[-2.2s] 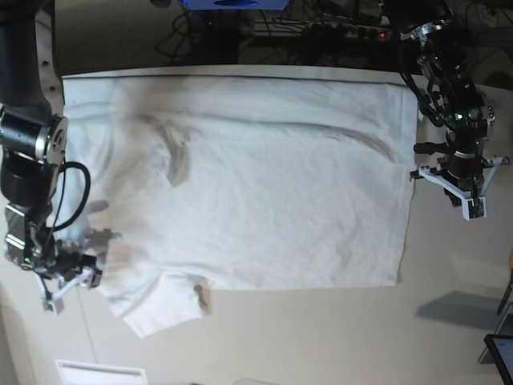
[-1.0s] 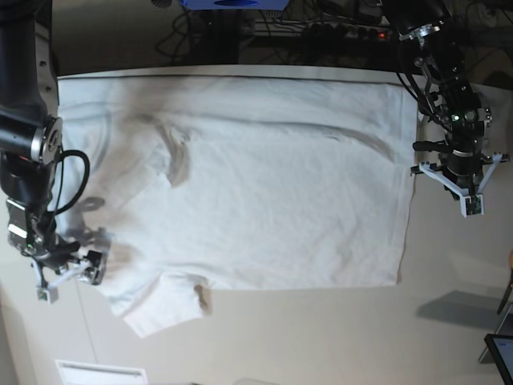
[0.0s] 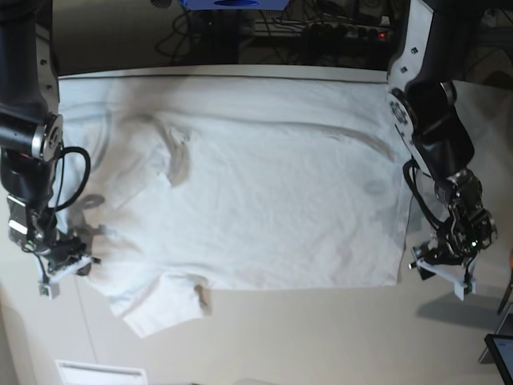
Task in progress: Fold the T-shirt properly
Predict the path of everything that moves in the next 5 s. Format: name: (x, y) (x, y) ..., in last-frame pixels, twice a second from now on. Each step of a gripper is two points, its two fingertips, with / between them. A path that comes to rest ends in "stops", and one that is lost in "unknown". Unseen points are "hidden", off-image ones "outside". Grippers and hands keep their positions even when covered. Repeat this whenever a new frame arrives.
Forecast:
white T-shirt: (226, 187) (226, 187) (226, 187) (226, 187) (226, 187) (226, 188) (223, 191) (220, 187) (217, 177) (215, 168) (213, 165)
robot's left gripper: (441, 252)/(416, 262) (420, 264)/(399, 277) (404, 268)/(382, 281) (392, 270)/(377, 279) (386, 270)/(385, 271) (392, 278)/(390, 278) (401, 270)/(399, 270) (403, 264)/(402, 264) (412, 249)/(410, 249) (408, 218)/(407, 217) (404, 196)/(403, 196)
robot's right gripper: (89, 267)/(87, 266) (86, 265)/(84, 264) (85, 264)/(83, 263) (85, 263)/(83, 262) (85, 263)/(83, 262) (82, 266)/(80, 265) (74, 278)/(73, 278) (68, 283)/(66, 282) (59, 271)/(57, 271) (60, 244)/(58, 244) (61, 236)/(59, 236)

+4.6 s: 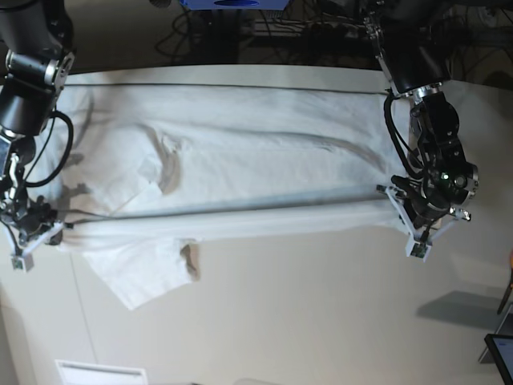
white T-shirt: (214, 166) (213, 165) (213, 164) (212, 164) (212, 164) (212, 164) (212, 163) (212, 163) (213, 162) (217, 159) (218, 155)
robot's left gripper: (408, 212)/(406, 212) (404, 195)/(402, 194) (398, 189)/(397, 188) (397, 186)/(396, 185) (398, 186)/(396, 186) (398, 186)/(396, 186) (398, 188)/(396, 188) (398, 189)/(396, 188) (399, 189)/(397, 189) (399, 189)/(398, 189) (397, 197)/(395, 196)
robot's right gripper: (60, 239)/(59, 239) (63, 237)/(55, 235) (45, 278)/(21, 270) (117, 301)/(92, 302) (141, 297)/(113, 297) (152, 286)/(124, 288) (145, 284)/(143, 284) (147, 282)/(146, 283) (118, 277)/(116, 276) (119, 219)/(118, 218) (131, 159)/(129, 159)

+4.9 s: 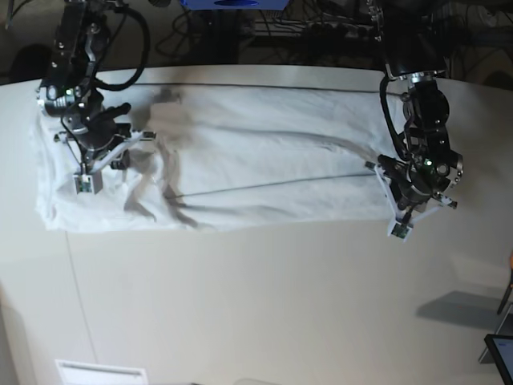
robot's left gripper: (396, 192)/(394, 191) (397, 193)/(396, 192) (404, 188)/(402, 187) (407, 182)/(405, 181) (408, 183)/(406, 182) (397, 182)/(396, 181) (397, 168)/(395, 166) (421, 165)/(408, 156) (421, 179)/(406, 172) (386, 150)/(386, 150) (382, 139)/(382, 139)
robot's right gripper: (130, 167)/(129, 167) (133, 141)/(132, 141) (121, 138)/(119, 138) (122, 126)/(120, 126) (129, 110)/(128, 110) (128, 104)/(128, 104) (110, 127)/(109, 127) (110, 136)/(110, 136) (110, 137)/(110, 137) (85, 158)/(85, 158) (123, 199)/(122, 199)

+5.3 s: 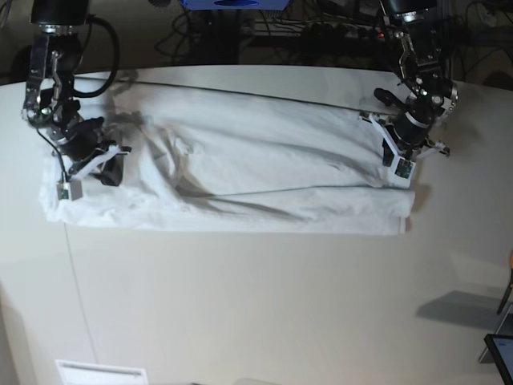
robot's left gripper: (384, 155)/(384, 155) (399, 186)/(399, 186) (419, 135)/(419, 135) (421, 126)/(421, 126) (422, 124)/(422, 124) (422, 125)/(422, 125) (423, 127)/(423, 127) (424, 127)/(424, 127) (426, 128)/(426, 128) (412, 128)/(412, 128) (374, 179)/(374, 179)
robot's right gripper: (123, 181)/(123, 181) (126, 222)/(125, 223) (196, 182)/(174, 203) (205, 191)/(185, 212) (206, 202)/(194, 214) (204, 203)/(202, 204) (208, 168)/(206, 169) (192, 159)/(191, 160) (187, 162)/(186, 164) (201, 157)/(187, 170) (211, 172)/(205, 177)

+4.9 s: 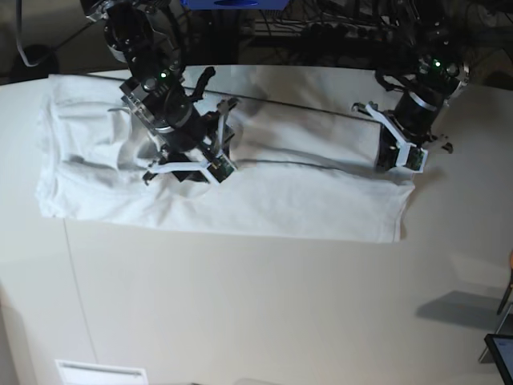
white T-shirt: (216, 164) (216, 164) (216, 164) (216, 164) (217, 167) (219, 174) stops
robot's left gripper: (374, 165)/(374, 165) (385, 202)/(385, 202) (392, 151)/(392, 151) (401, 188)/(401, 188) (389, 173)/(389, 173) (387, 173)/(387, 173) (428, 191)/(425, 191) (483, 178)/(457, 185) (441, 182)/(421, 189) (399, 191)/(378, 194) (372, 186)/(369, 187)
robot's right gripper: (225, 165)/(209, 177) (205, 174)/(204, 175) (132, 208)/(131, 208) (100, 209)/(99, 209) (93, 179)/(93, 179) (92, 203)/(92, 203) (92, 202)/(92, 202) (86, 202)/(86, 202) (90, 194)/(89, 193) stops

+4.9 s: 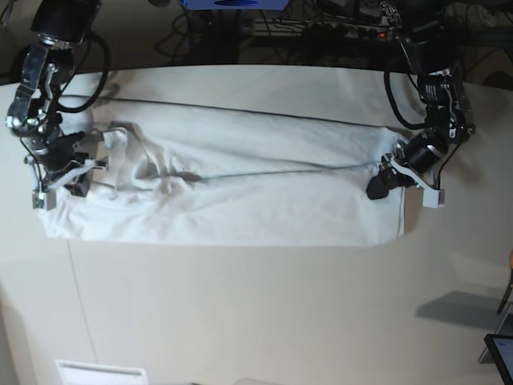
white T-shirt: (219, 176) (225, 172) (208, 174) (188, 175) (182, 174) stops
robot's left gripper: (373, 187)/(367, 188) (384, 181)/(380, 180) (334, 204)/(329, 202) (269, 205)/(264, 203) (249, 187)/(245, 185) (238, 188)/(233, 186) (195, 175)/(175, 159) (284, 202)/(284, 202) (335, 228)/(335, 228) (401, 171)/(401, 171) (423, 140)/(423, 140)
robot's right gripper: (90, 194)/(89, 194) (90, 194)/(89, 193) (90, 194)/(90, 194) (90, 194)/(90, 194) (90, 195)/(90, 195) (90, 195)/(90, 195) (91, 195)/(90, 195) (93, 209)/(92, 209) (193, 159)/(192, 160) (206, 193)/(192, 202) (233, 203)/(204, 223)

